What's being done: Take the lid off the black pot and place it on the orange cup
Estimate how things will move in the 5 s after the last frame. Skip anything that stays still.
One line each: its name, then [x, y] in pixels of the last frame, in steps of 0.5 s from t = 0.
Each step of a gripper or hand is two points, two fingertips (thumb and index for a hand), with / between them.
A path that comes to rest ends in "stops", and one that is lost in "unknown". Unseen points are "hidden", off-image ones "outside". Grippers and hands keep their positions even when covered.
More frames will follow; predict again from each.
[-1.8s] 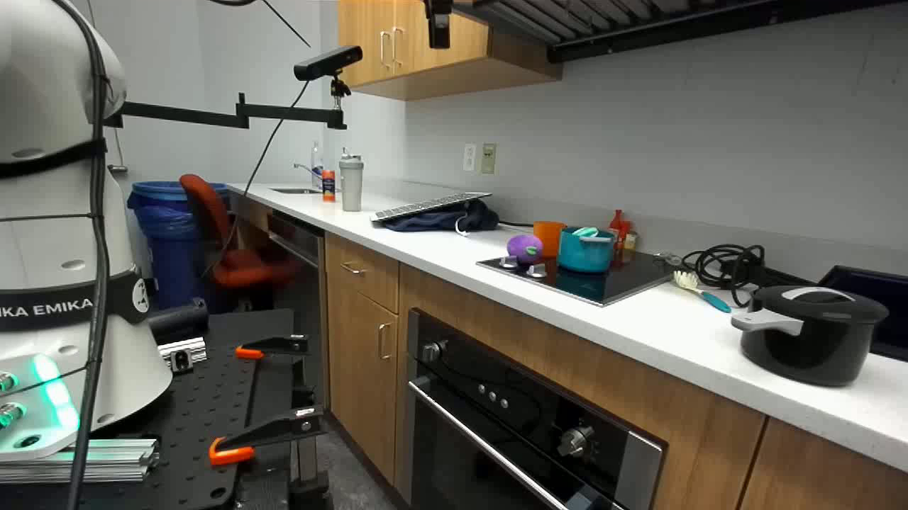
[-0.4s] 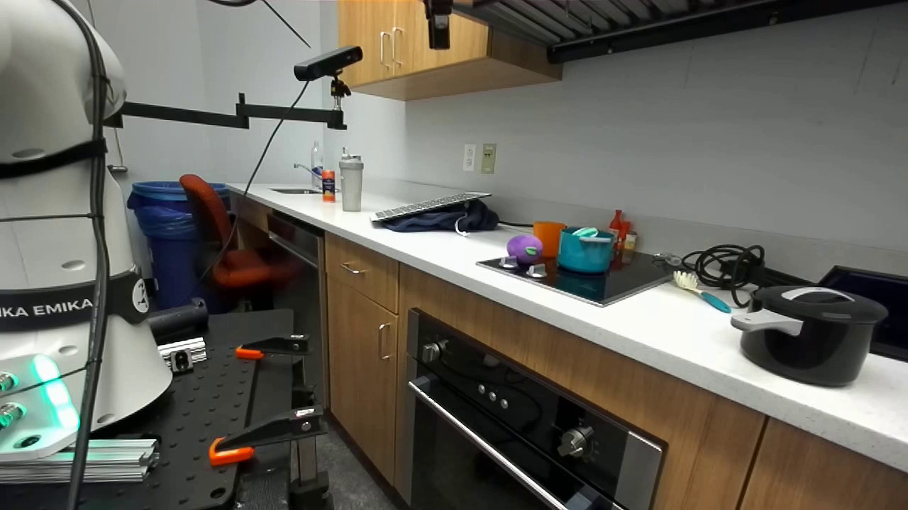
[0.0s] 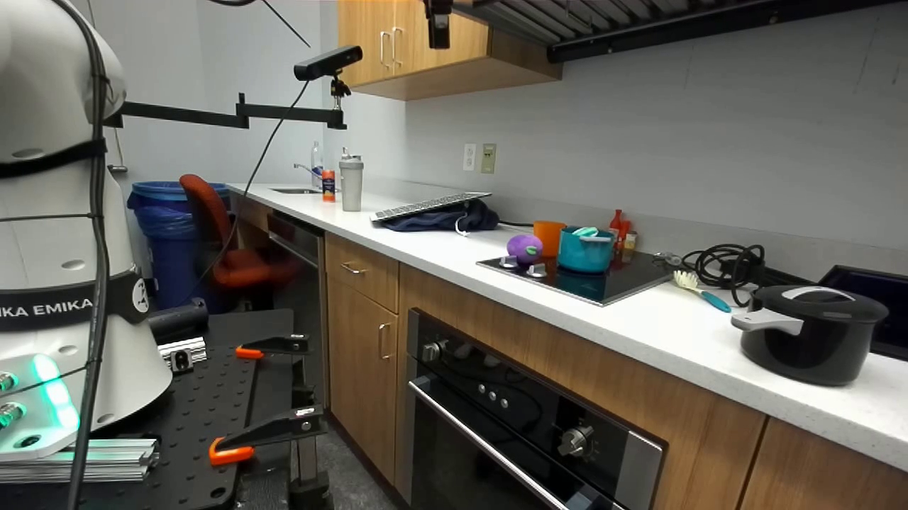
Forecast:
gripper: [441, 49]/[437, 49] [441, 50]/[437, 50] [439, 51]/[439, 52] [438, 52]/[439, 54] [438, 52]/[439, 54] [438, 52]/[439, 54] [449, 64]/[450, 66] [508, 84]/[503, 87] [572, 97]/[558, 100] [573, 101]/[559, 104] [593, 125]/[578, 128]

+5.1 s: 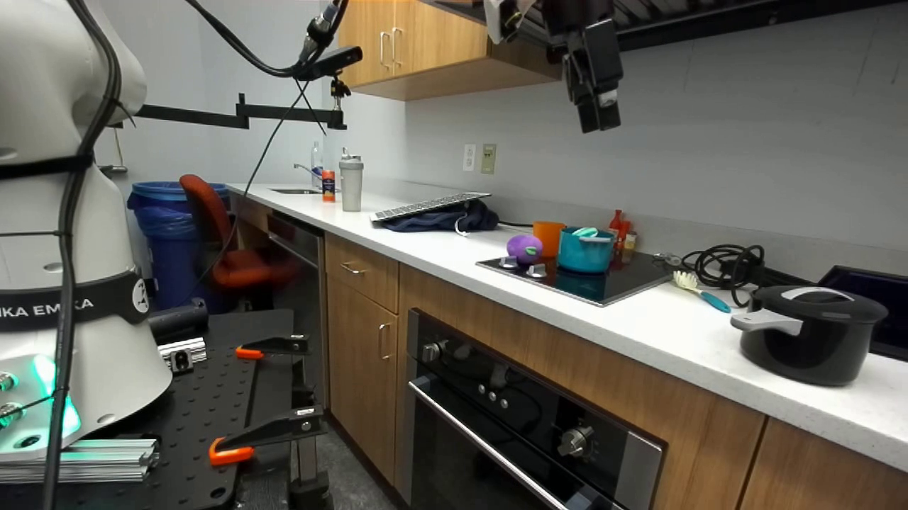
gripper: [610, 128]/[593, 131] [693, 135]/[667, 140] [750, 153]/[718, 157] [752, 158]/[720, 161] [772, 189]/[738, 190] [783, 219]/[747, 215] [814, 240]/[771, 232] [817, 267]/[773, 257] [852, 276]/[803, 264] [857, 291]/[807, 277] [861, 305]/[822, 293]

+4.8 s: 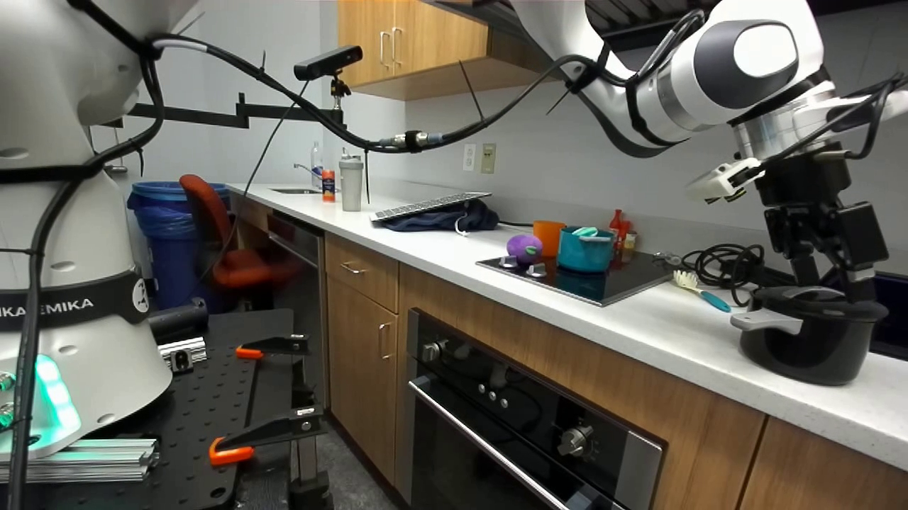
glass pot lid with gray handle: [819, 302] [825, 300] [831, 298] [800, 264] [727, 245] [659, 247] [619, 239] [600, 222] [583, 212] [571, 207] [559, 204]
human hand: outside outside outside outside outside outside [104, 133]/[116, 136] [120, 131]/[135, 135] [136, 132]/[151, 137] [150, 130]/[165, 133] [163, 126]/[180, 128]
gripper: [861, 302]/[813, 288] [858, 301]/[837, 294] [853, 293]/[844, 290] [831, 254]/[821, 252] [739, 234]/[732, 233] [669, 240]/[663, 239] [628, 235]/[622, 234] [611, 215]/[605, 215] [593, 203]/[587, 203] [579, 202]/[574, 202] [565, 201]/[560, 201]

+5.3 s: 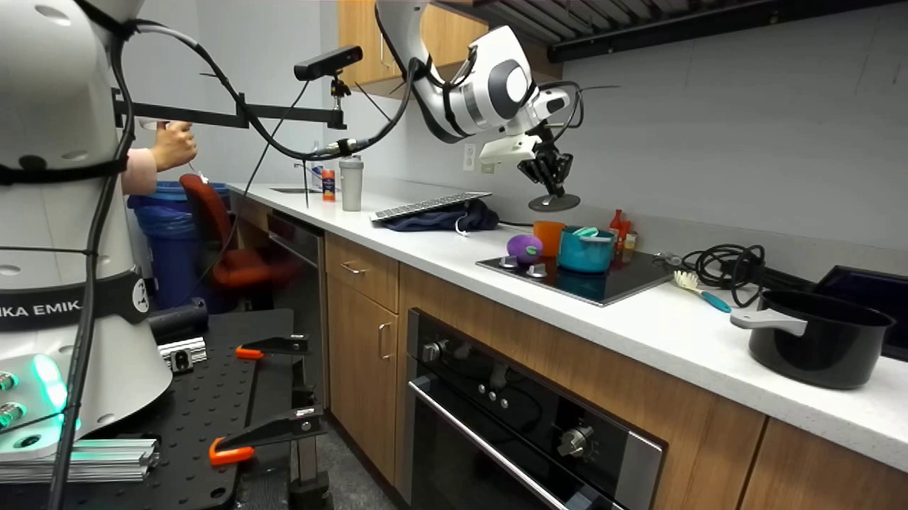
glass pot lid with gray handle: [553, 203] [551, 202] [553, 213] [549, 210] [549, 210] [549, 211] [547, 216] stops
human hand: [170, 123]/[187, 125] [183, 130]/[203, 133] [187, 130]/[204, 132] [191, 128]/[208, 131] [194, 132]/[211, 134] [196, 134]/[213, 135] [188, 132]/[207, 132] [180, 131]/[201, 130] outside outside outside
gripper: [561, 195]/[556, 195] [558, 194]/[553, 194] [560, 204]/[555, 204] [556, 202]/[551, 202] [556, 202]/[551, 202] [557, 202]/[552, 202] [563, 201]/[547, 201] [570, 196]/[539, 198] [576, 194]/[545, 196] [619, 178]/[583, 182] [653, 181]/[610, 186]

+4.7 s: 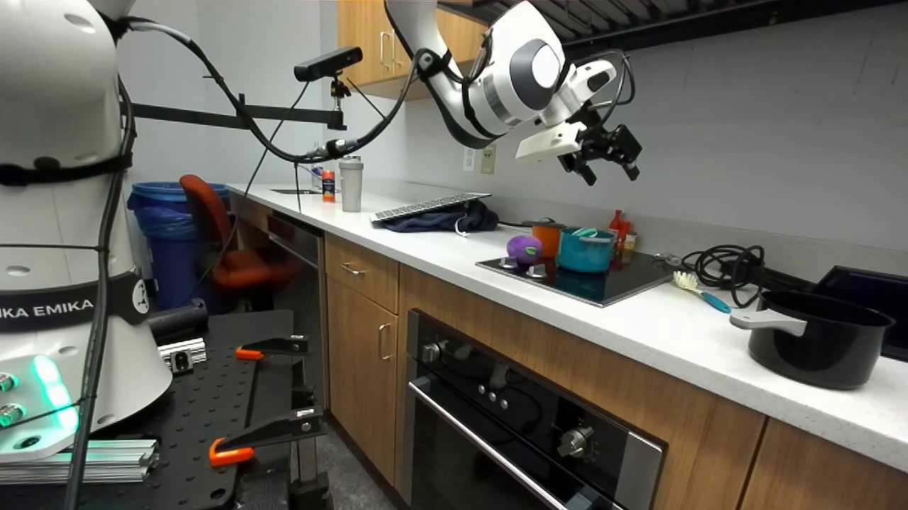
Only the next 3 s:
gripper: [634, 176]/[595, 181] [654, 185]/[610, 189] [672, 172]/[621, 179] [669, 130]/[616, 145] [610, 100]/[569, 118] [596, 99]/[558, 117] [596, 99]/[558, 117]

